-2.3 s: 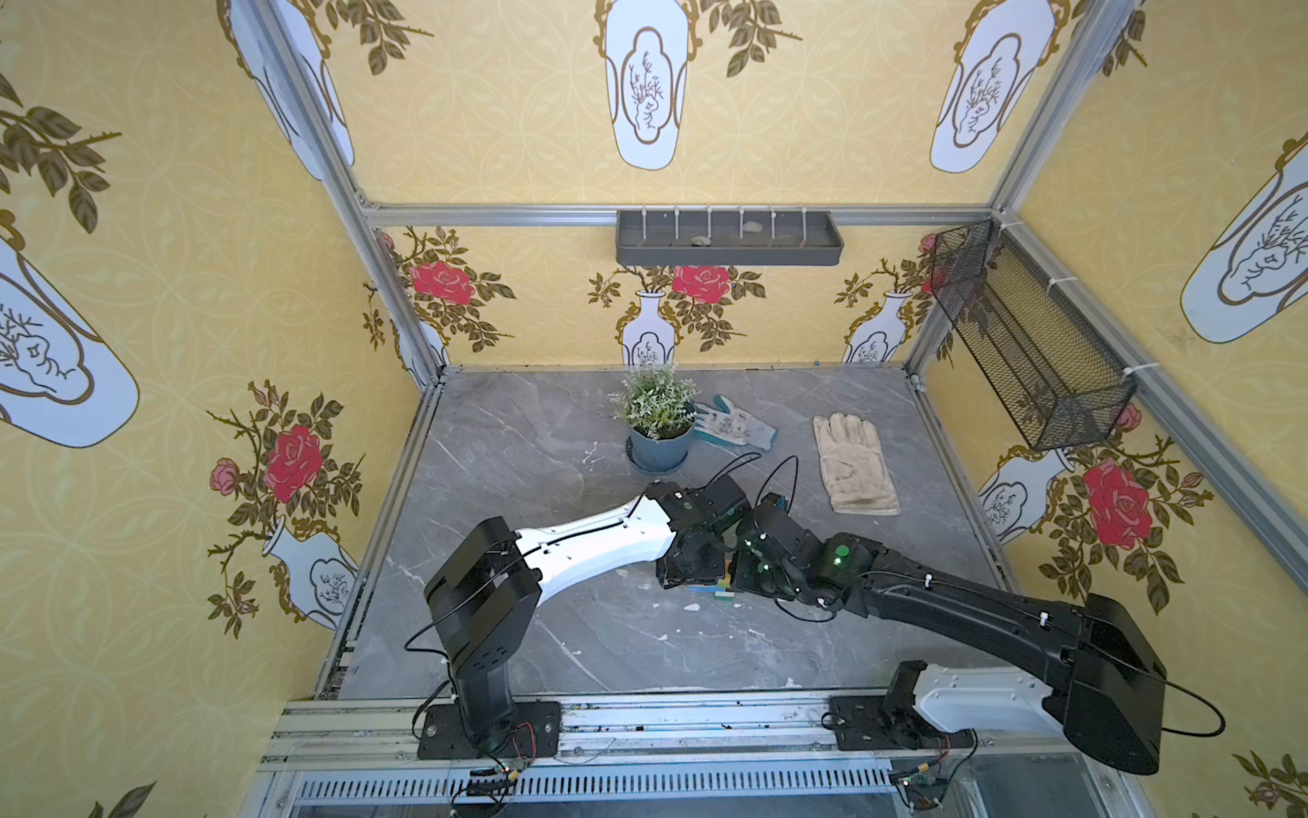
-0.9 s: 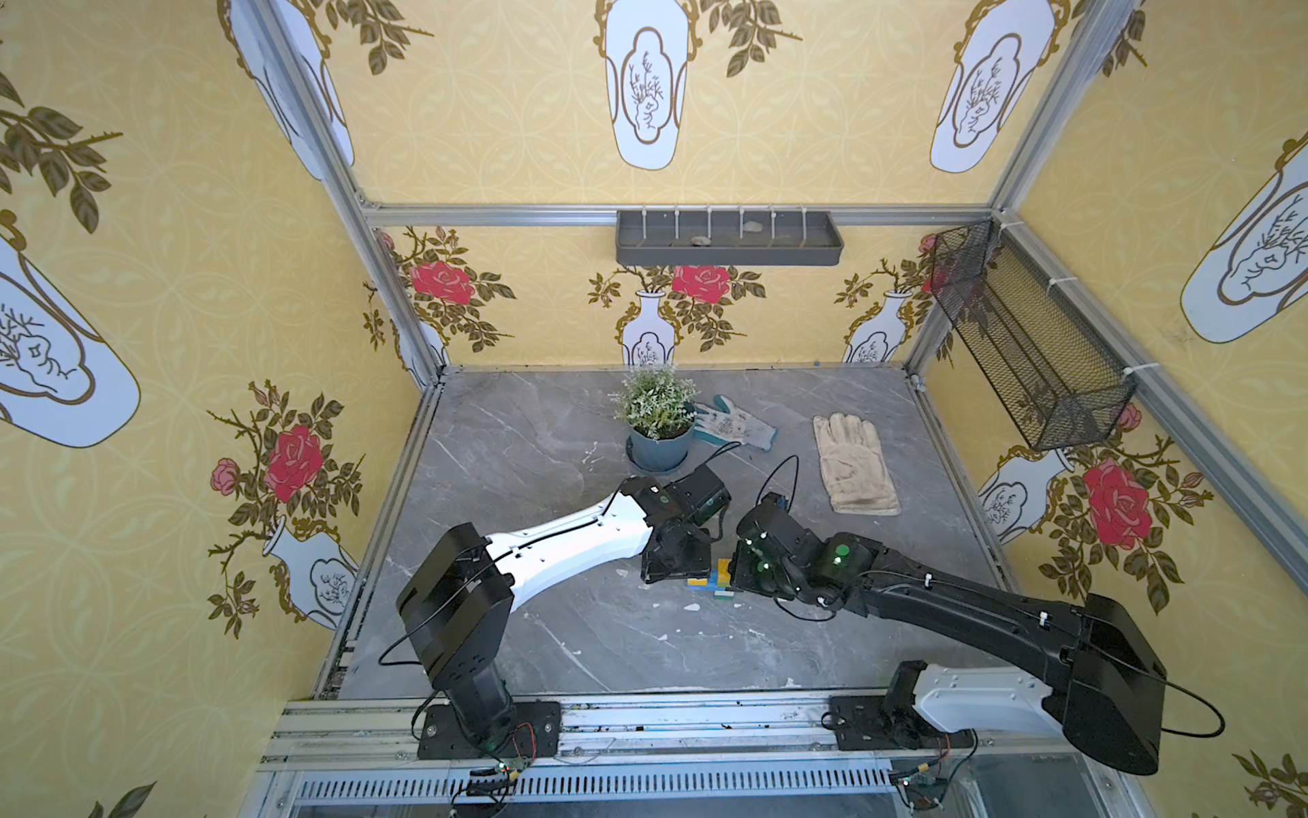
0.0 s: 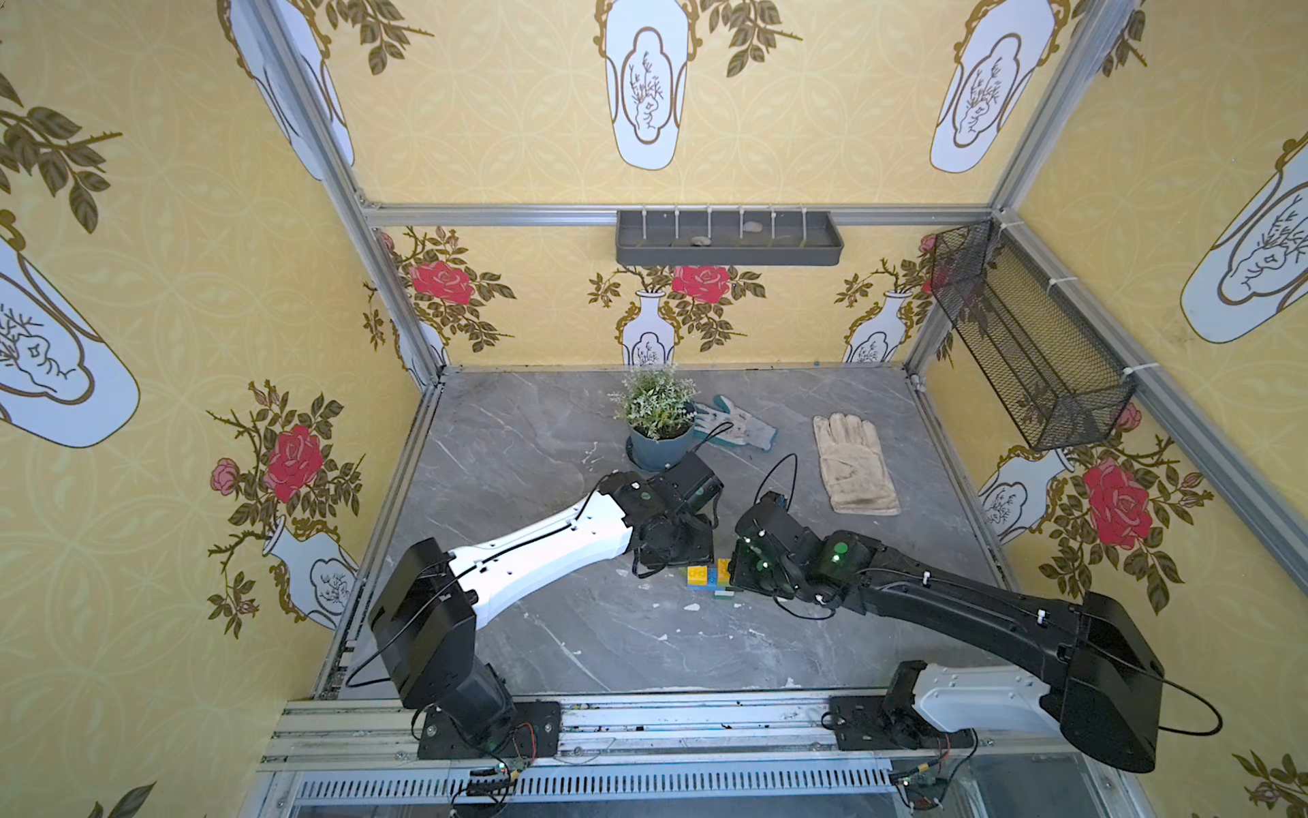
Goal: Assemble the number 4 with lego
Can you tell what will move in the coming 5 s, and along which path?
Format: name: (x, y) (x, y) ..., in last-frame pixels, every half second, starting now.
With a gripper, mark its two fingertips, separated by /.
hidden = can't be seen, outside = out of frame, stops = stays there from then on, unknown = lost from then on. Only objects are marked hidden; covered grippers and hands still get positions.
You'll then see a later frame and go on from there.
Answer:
robot's left gripper: (677, 557)/(709, 554) (651, 567)/(680, 562) (646, 577)/(671, 570) (664, 575)/(686, 569) (665, 552)/(685, 546) (675, 540)/(701, 531) (639, 570)/(665, 554) (623, 581)/(647, 565) (628, 581)/(652, 566) (669, 570)/(695, 562) (661, 557)/(690, 562)
robot's right gripper: (734, 573)/(739, 574) (731, 571)/(744, 574) (734, 580)/(770, 583) (731, 576)/(767, 578) (734, 569)/(770, 572) (739, 568)/(776, 572) (729, 567)/(767, 569) (718, 568)/(744, 566) (728, 567)/(744, 566) (738, 567)/(768, 567) (740, 560)/(773, 563)

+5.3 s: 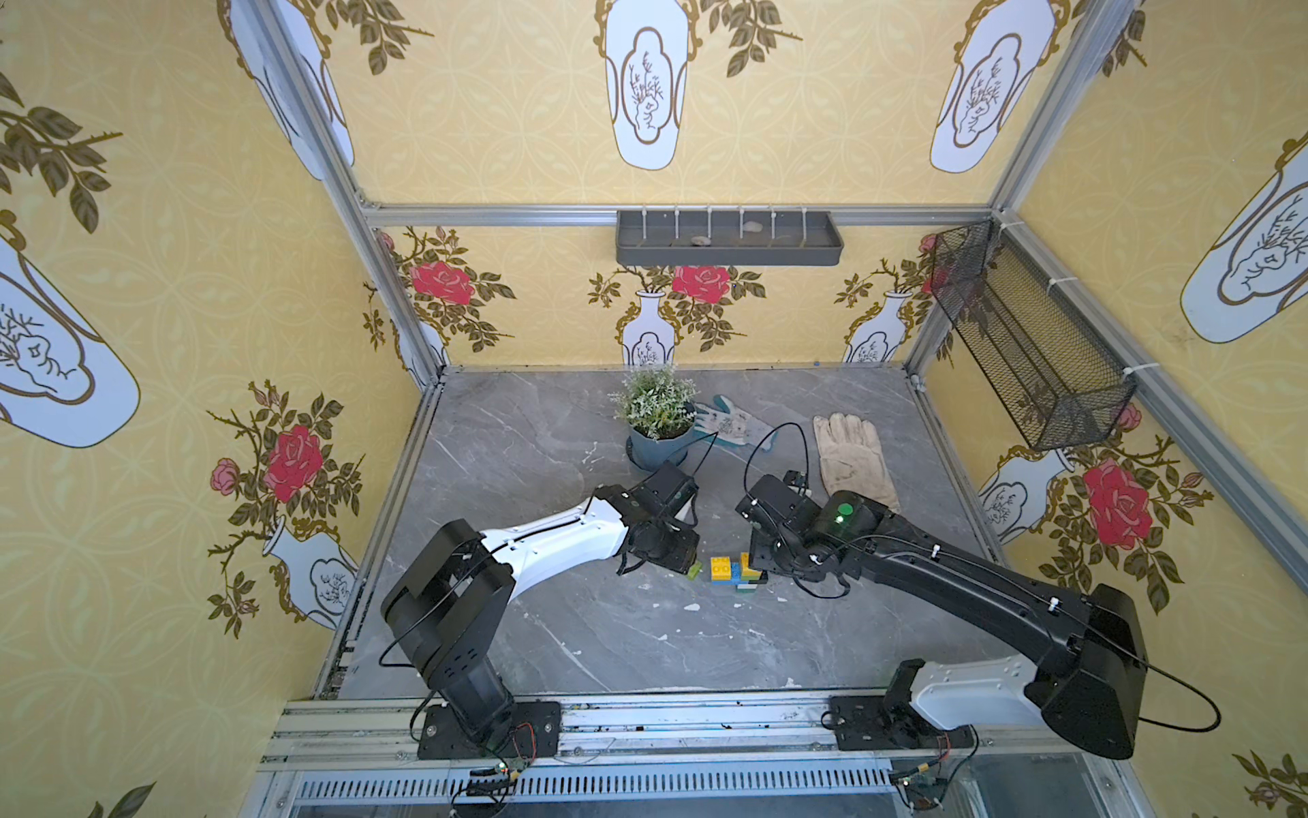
multicolored lego assembly: (738, 571) (738, 571) (738, 571) (738, 571) (738, 571) (738, 571) (732, 571) (723, 572) (715, 573) (708, 574) (703, 575)
yellow lego brick: (719, 569) (719, 569) (719, 569) (719, 569) (719, 569) (719, 569) (713, 571) (701, 574) (693, 574) (685, 573) (681, 573)
robot's left gripper: (668, 551)/(695, 560) (678, 557)/(703, 569) (678, 560)/(701, 570) (667, 557)/(692, 566) (671, 554)/(686, 559) (665, 555)/(680, 558) (668, 529)/(684, 528) (686, 536)/(704, 533) (669, 539)/(685, 534) (627, 547)/(644, 541) (628, 548)/(644, 543)
robot's right gripper: (755, 552)/(788, 558) (764, 554)/(796, 561) (770, 556)/(799, 562) (771, 558)/(799, 565) (770, 560)/(797, 566) (749, 555)/(777, 560) (757, 558)/(773, 560) (758, 559)/(768, 561) (734, 561)/(765, 563) (696, 559)/(749, 558) (696, 556)/(743, 563)

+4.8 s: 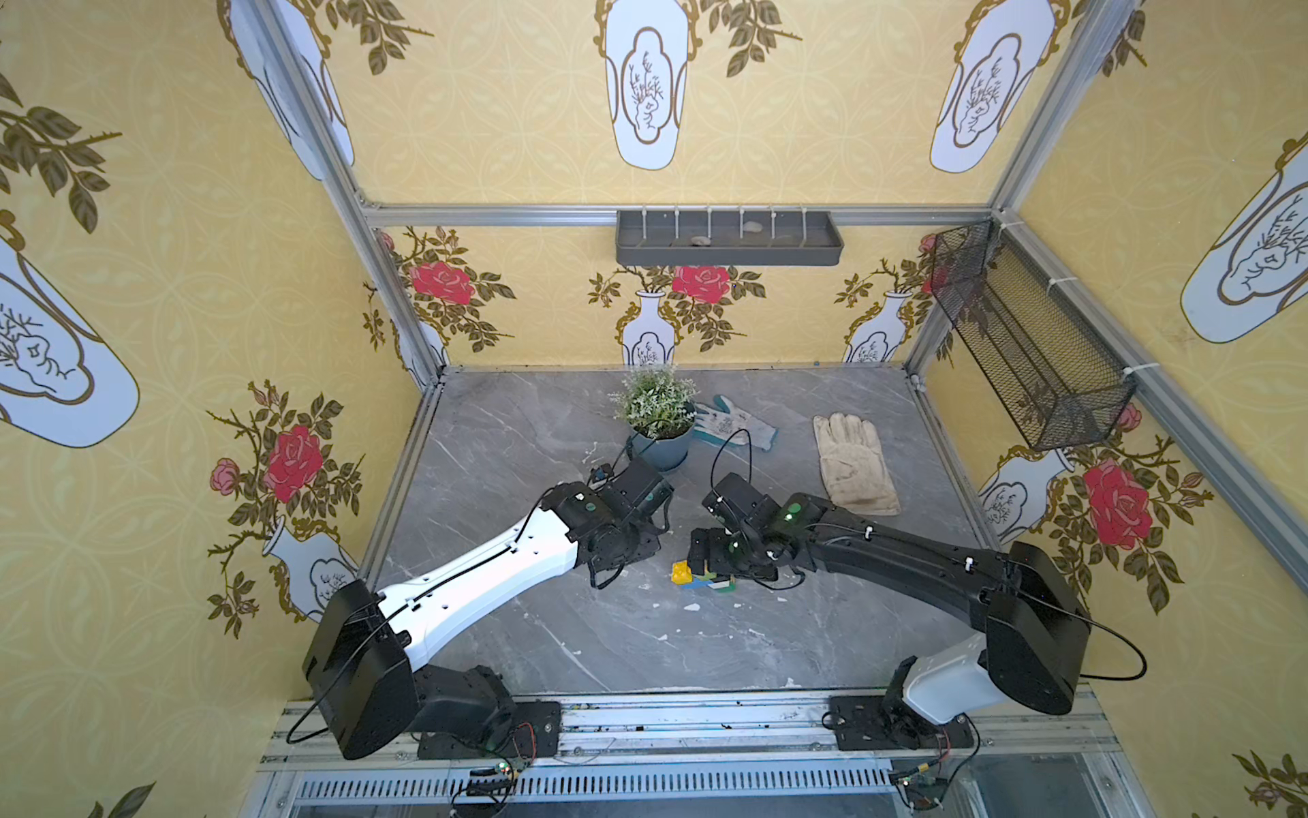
multicolored lego assembly: (703, 575) (703, 575) (701, 573) (703, 575) (717, 575) (723, 575) (728, 573) (742, 571) (734, 566) (724, 566) (709, 567)
yellow lego brick: (681, 573) (681, 573) (681, 573) hidden hidden hidden hidden (721, 564) (717, 558) (706, 561) (687, 571)
robot's left gripper: (627, 549)/(643, 543) (626, 547)/(642, 541) (558, 577)/(572, 566) (559, 578)/(572, 566) (559, 577)/(572, 565) (558, 576)/(571, 565) (557, 578)/(571, 566) (571, 572)/(585, 562) (644, 547)/(660, 540) (658, 545)/(673, 539) (637, 549)/(653, 542)
robot's right gripper: (690, 562)/(738, 566) (690, 550)/(739, 555) (680, 556)/(725, 548) (685, 561)/(716, 551) (703, 561)/(720, 556) (706, 562)/(727, 556) (716, 566)/(730, 561) (742, 562)/(758, 562) (737, 559)/(754, 561) (720, 557)/(759, 562) (709, 550)/(747, 553)

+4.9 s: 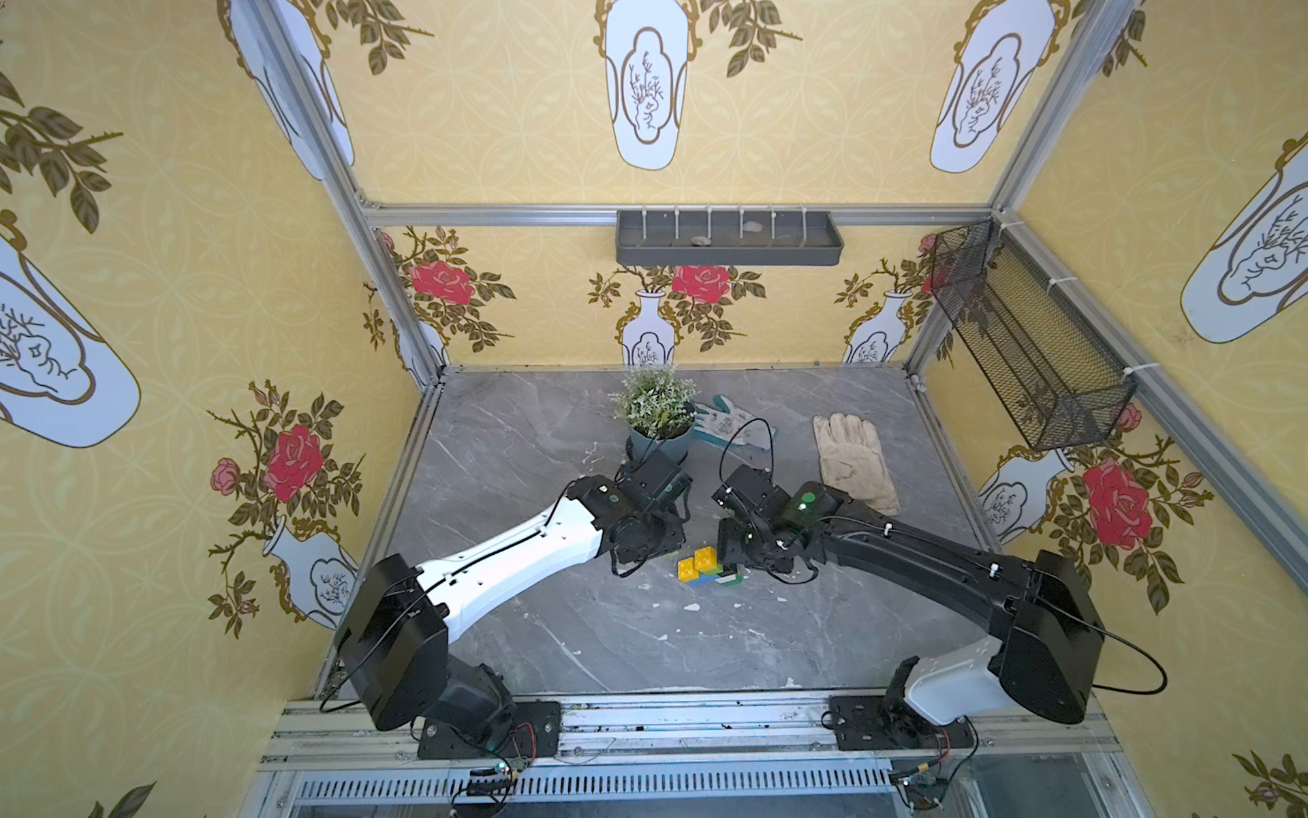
multicolored lego assembly: (709, 566) (707, 571) (711, 573) (723, 570) (738, 567) (740, 562) stops
yellow lego brick: (687, 571) (687, 571) hidden hidden (720, 561) (723, 556) stops
robot's left gripper: (657, 544)/(673, 538) (587, 562)/(602, 552) (583, 570)/(598, 560) (583, 571)/(597, 561) (605, 556)/(620, 548) (685, 539)/(702, 535) (697, 545)/(713, 541) (692, 545)/(708, 541) (664, 542)/(680, 539) (657, 539)/(673, 537) (652, 543)/(668, 541)
robot's right gripper: (720, 551)/(757, 555) (692, 557)/(727, 552) (695, 561)/(719, 554) (714, 560)/(731, 556) (744, 560)/(761, 561) (745, 558)/(761, 560) (743, 553)/(758, 556) (740, 550)/(756, 553) (740, 559)/(761, 561) (736, 551)/(765, 554) (745, 548)/(765, 551)

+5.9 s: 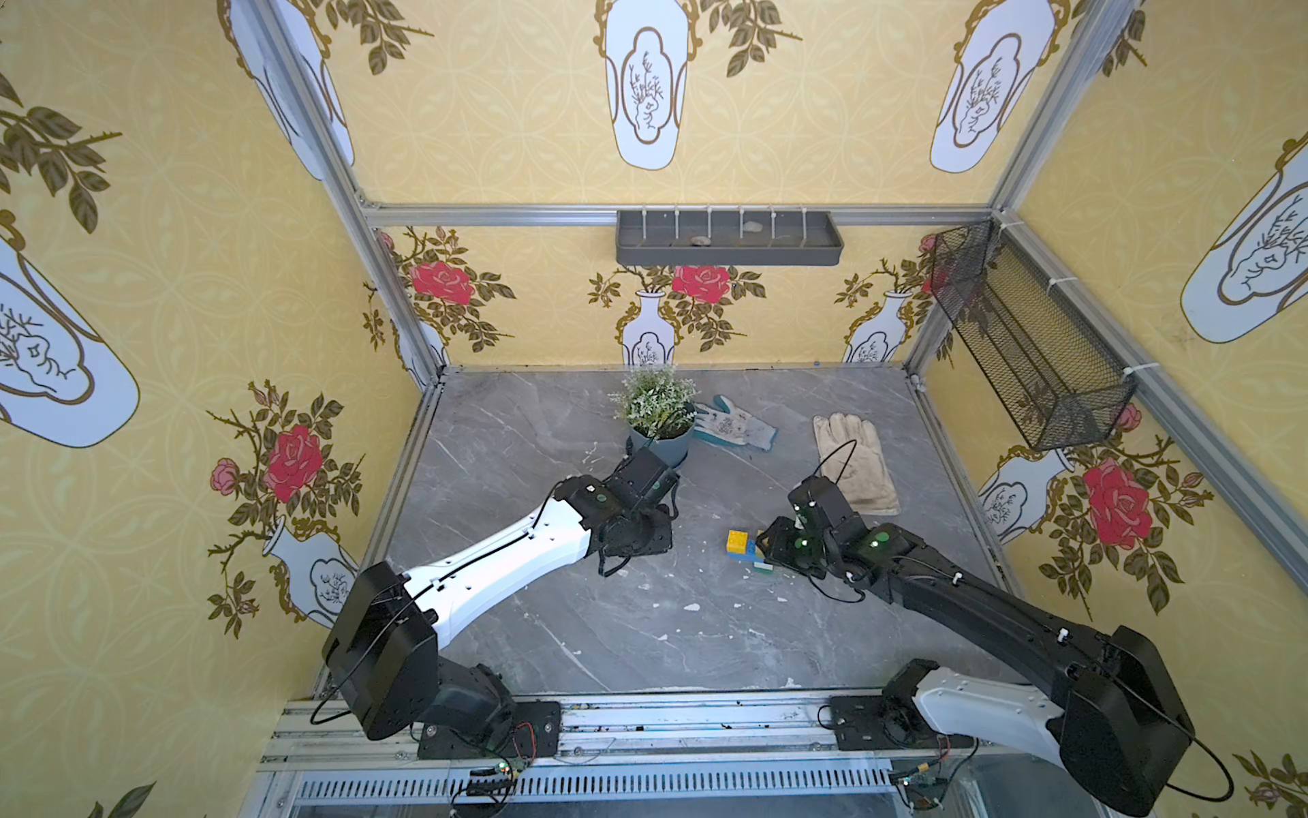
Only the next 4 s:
robot's left gripper: (647, 540)/(664, 538) (649, 537)/(666, 534) (658, 533)/(675, 532) (688, 529)/(704, 531) (716, 520)/(731, 527) (718, 525)/(733, 530) (727, 532)/(743, 535) stops

